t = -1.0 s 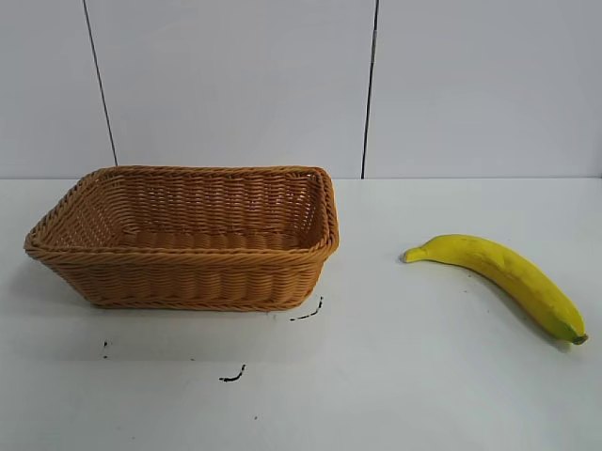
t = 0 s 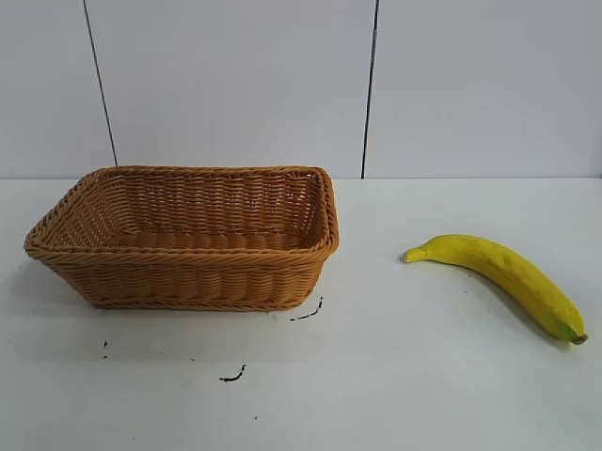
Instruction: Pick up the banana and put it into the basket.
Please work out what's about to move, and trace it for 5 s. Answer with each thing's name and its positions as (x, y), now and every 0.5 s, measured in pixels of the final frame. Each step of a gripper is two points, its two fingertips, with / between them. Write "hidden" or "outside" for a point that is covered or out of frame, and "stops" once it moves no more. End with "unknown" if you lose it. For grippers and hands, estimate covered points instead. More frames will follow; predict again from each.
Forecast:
yellow banana: (507, 273) (507, 273) (507, 273) (507, 273) (507, 273) (509, 250) (515, 197) (515, 144) (373, 98) (220, 150) (205, 216)
black robot gripper: outside outside (553, 175)/(593, 157) (496, 245)/(553, 222) (472, 283)/(537, 259) (476, 269)/(536, 247) (493, 212)/(540, 192) (502, 156)/(538, 137) (362, 110)/(391, 88) (216, 165)/(234, 143) (196, 228)/(214, 210)

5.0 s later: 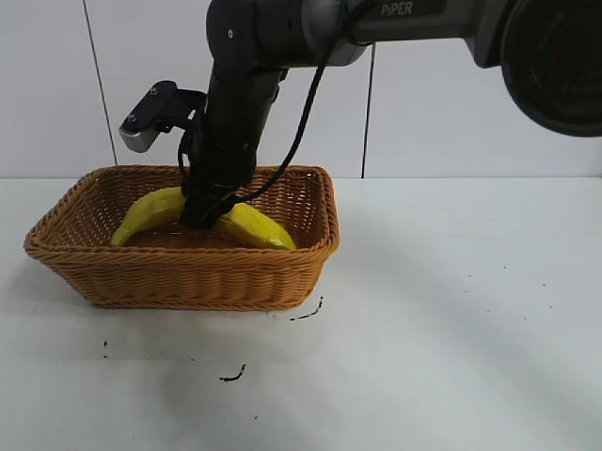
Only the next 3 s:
yellow banana: (205, 216) (215, 232) stops
black robot gripper: (196, 228)/(214, 210) (189, 230)/(214, 208) (254, 138)/(324, 113) (401, 119)/(475, 111) (491, 134)/(572, 131) (517, 153)/(600, 149) outside

